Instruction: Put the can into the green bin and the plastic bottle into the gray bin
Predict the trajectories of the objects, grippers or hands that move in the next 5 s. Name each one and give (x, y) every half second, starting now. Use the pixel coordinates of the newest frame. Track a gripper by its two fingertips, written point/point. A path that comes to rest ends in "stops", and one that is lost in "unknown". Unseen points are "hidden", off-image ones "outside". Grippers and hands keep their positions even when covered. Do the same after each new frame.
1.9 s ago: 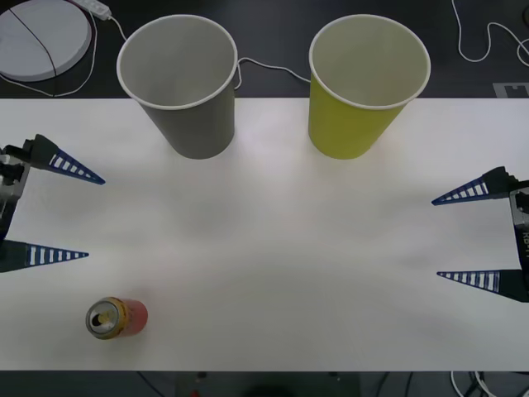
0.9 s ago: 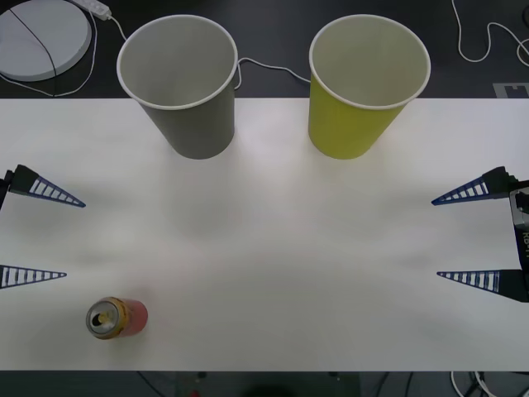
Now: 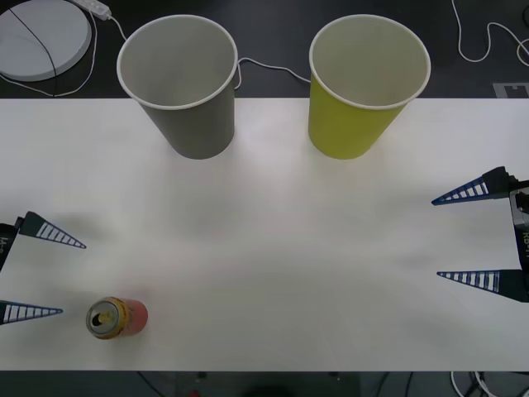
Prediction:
red and gold drink can: (117, 318) (117, 318) (117, 318) (117, 318) (117, 318) (119, 318) (116, 304) (109, 278) (107, 241) (119, 219) (141, 198)
robot's left gripper: (61, 309)/(84, 250) (64, 331)/(91, 273) (88, 342)/(110, 284) (108, 349)/(128, 290) (125, 351)/(143, 293) (132, 337)/(141, 306) (135, 320)/(139, 306) (124, 293)/(128, 280) (118, 255)/(120, 242) (133, 230)/(134, 217) (156, 211)/(155, 197)

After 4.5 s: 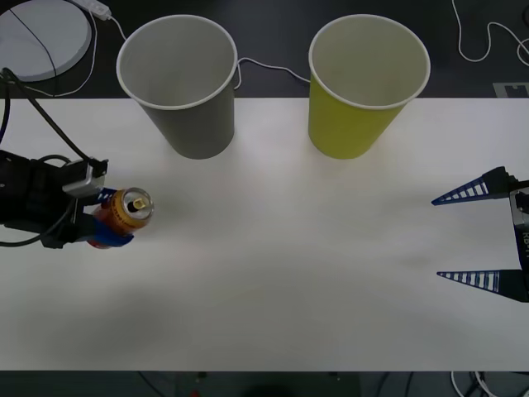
red and gold drink can: (120, 218) (144, 194) (177, 141) (251, 75) (328, 21) (394, 3) (398, 10) (380, 62) (355, 112) (350, 113) (350, 113)
robot's left gripper: (134, 230)/(135, 217) (157, 209)/(156, 195) (191, 159)/(188, 145) (263, 98)/(259, 85) (337, 35)/(329, 24) (405, 13)/(395, 2) (410, 23)/(401, 11) (425, 29)/(404, 2) (434, 27)/outside (371, 19)/outside (266, 48)/outside

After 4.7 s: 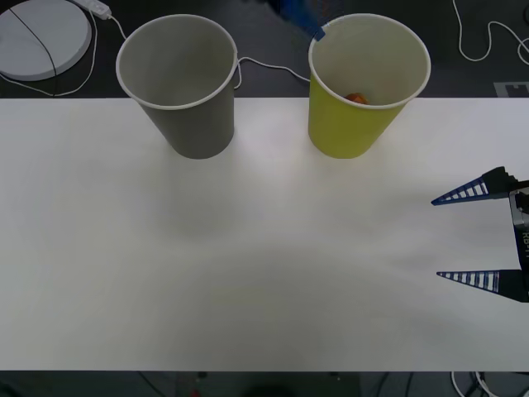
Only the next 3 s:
robot's left gripper: (319, 32)/outside (229, 67)/(212, 11) (163, 126)/(158, 57) (126, 192)/(133, 119) (104, 231)/(117, 160) (95, 236)/(107, 168) (93, 237)/(105, 170)

